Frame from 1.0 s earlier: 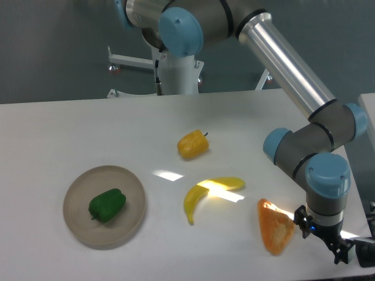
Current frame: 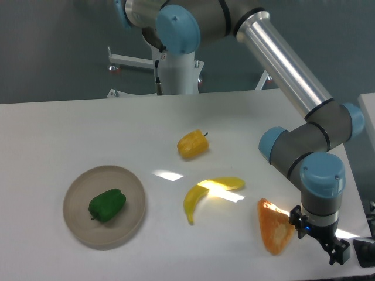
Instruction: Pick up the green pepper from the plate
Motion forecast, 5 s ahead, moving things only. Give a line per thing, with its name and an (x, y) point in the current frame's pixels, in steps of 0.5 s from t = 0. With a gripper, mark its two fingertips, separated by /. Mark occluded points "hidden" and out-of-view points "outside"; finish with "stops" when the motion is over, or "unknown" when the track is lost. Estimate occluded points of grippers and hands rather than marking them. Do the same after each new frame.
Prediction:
green pepper: (107, 205) (107, 205) (107, 205) (107, 205) (107, 205) (107, 205) (107, 205) (107, 205) (107, 205) (104, 205) (123, 207)
gripper: (338, 264)/(307, 238) (327, 265)/(296, 239) (252, 237)/(220, 216) (176, 212)/(146, 195) (141, 205)/(111, 190) (123, 203)/(97, 185) (122, 204)/(97, 185) (122, 206)/(97, 187) (121, 207)/(97, 189) (113, 206)/(102, 198) (117, 205)/(107, 198)

